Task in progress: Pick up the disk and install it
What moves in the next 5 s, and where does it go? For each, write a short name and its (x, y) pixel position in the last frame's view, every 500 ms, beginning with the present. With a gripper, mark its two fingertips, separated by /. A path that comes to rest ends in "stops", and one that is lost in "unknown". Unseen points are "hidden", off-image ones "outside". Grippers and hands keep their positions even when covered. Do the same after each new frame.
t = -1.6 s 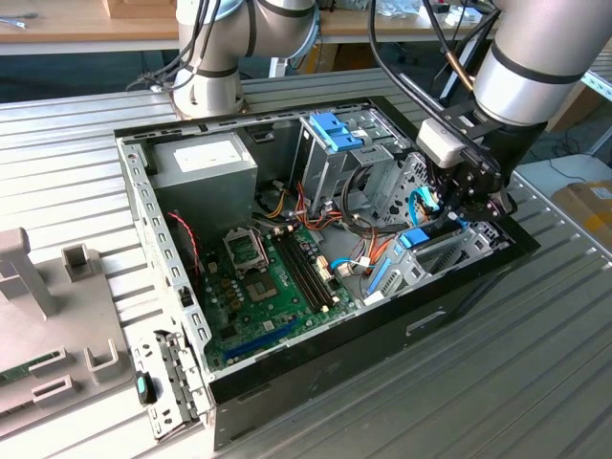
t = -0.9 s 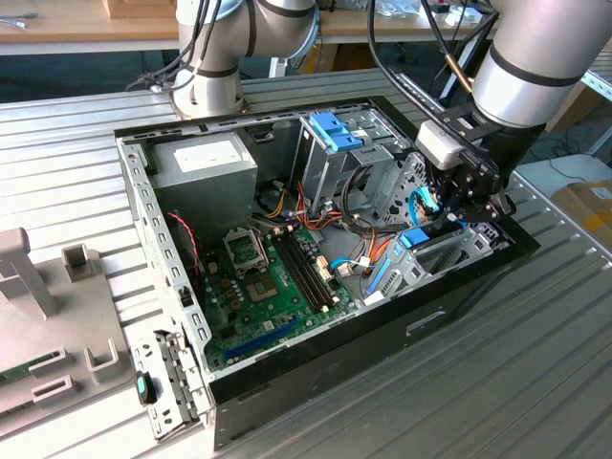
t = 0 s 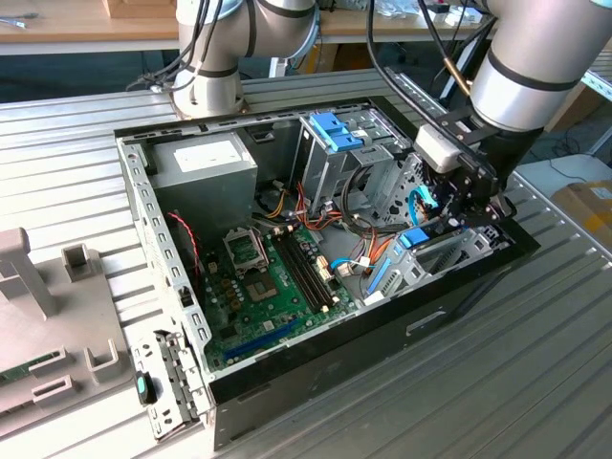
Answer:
gripper: (438, 217)/(445, 226) (442, 209)/(452, 220) (448, 199)/(459, 210) (452, 194)/(463, 205) (453, 195)/(464, 206) (446, 195)/(457, 206) (443, 195)/(454, 207) (443, 195)/(454, 207) (443, 195)/(454, 207) (446, 192)/(456, 203) (447, 190)/(458, 202)

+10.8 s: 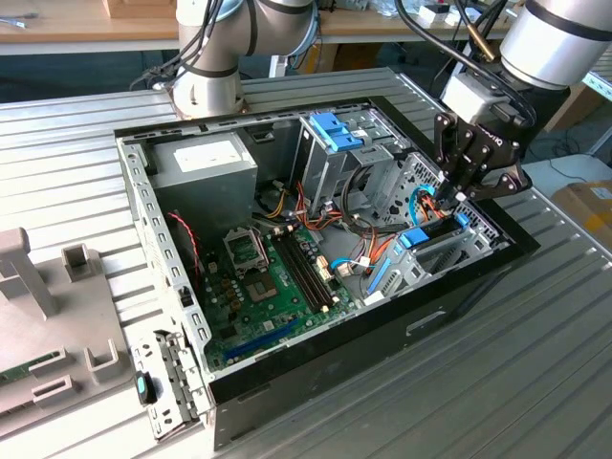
gripper: (444, 198)/(451, 206) (446, 200)/(449, 203) (446, 200)/(449, 203) (450, 205)/(454, 208) (448, 205)/(452, 209) (446, 210)/(450, 213) (443, 215)/(446, 218) stops

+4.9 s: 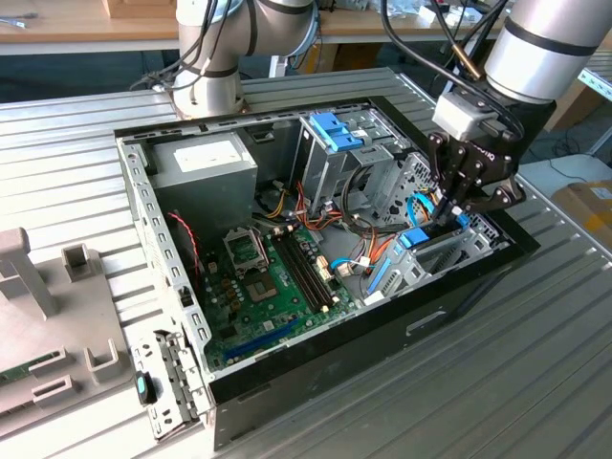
gripper: (444, 217)/(447, 220) (443, 218)/(447, 221) (442, 219)/(446, 222) (442, 220)/(445, 223) (441, 220)/(445, 224) (441, 216)/(449, 223) (439, 207)/(447, 214) (437, 208)/(444, 216) stops

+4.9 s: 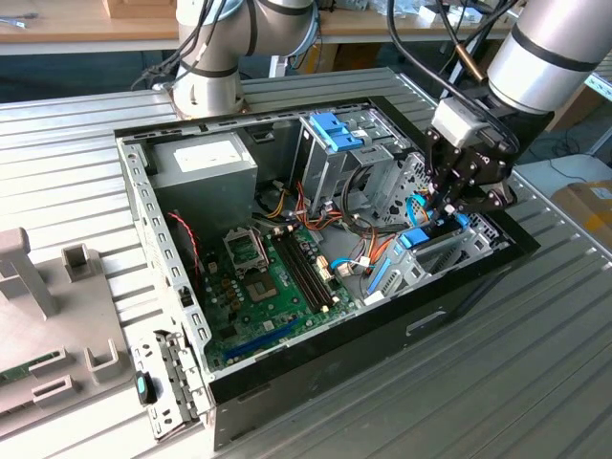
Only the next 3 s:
gripper: (434, 209)/(440, 216) (436, 207)/(443, 215) (436, 207)/(443, 215) (436, 210)/(442, 218) (435, 211)/(442, 219) (436, 211)/(442, 219) (446, 196)/(453, 204)

